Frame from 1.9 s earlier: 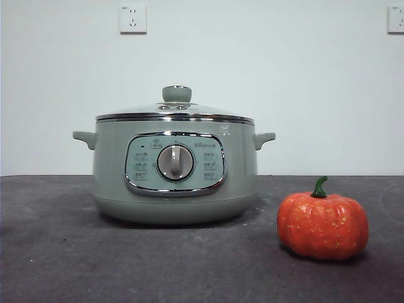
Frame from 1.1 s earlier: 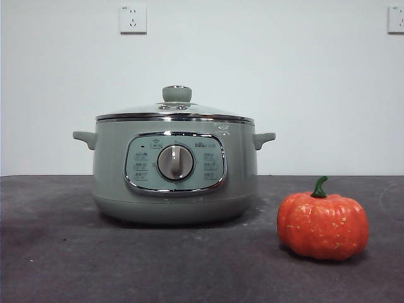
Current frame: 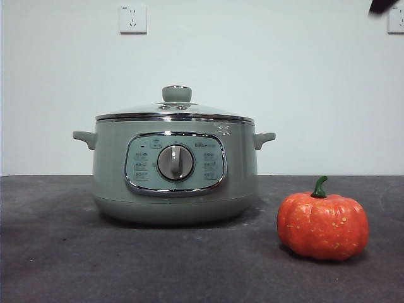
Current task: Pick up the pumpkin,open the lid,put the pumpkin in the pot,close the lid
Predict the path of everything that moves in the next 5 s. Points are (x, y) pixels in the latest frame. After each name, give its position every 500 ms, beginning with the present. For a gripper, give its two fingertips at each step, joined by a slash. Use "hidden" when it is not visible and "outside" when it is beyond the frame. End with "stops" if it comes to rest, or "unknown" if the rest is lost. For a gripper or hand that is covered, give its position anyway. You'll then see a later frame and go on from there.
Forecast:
orange pumpkin: (323, 224) (323, 224) (325, 225) (326, 108) (352, 15) (358, 0) (358, 0) (354, 1) (311, 13) (218, 62) hidden
glass lid with green knob: (175, 109) (175, 109) (175, 109) (175, 109) (175, 109) (175, 109) (175, 109) (170, 99) (143, 45) hidden hidden
left gripper: outside outside outside outside (135, 39)/(171, 15) (150, 83)/(188, 71) (164, 101)/(193, 98) (162, 90)/(188, 88) (131, 27)/(160, 23) outside outside
right gripper: (338, 0)/(373, 14) (298, 170)/(354, 186) (295, 220)/(354, 218) (296, 105)/(358, 111) outside outside outside outside (280, 10)/(340, 19) (192, 73)/(237, 83) (174, 149)/(213, 154)

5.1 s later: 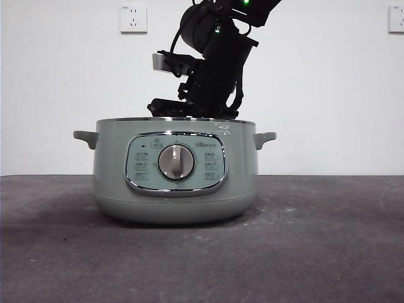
glass lid with green knob: hidden hidden (138, 37) (165, 90) (172, 103) (176, 108) stops
left gripper: outside outside (129, 19)/(159, 15) (157, 76)/(183, 72) (163, 92)/(189, 88) (168, 100)/(194, 97) (167, 101)/(193, 98) (150, 82)/(187, 70) outside outside outside
right gripper: (170, 164)/(208, 168) (198, 47)/(246, 49) outside outside outside outside outside outside outside outside outside

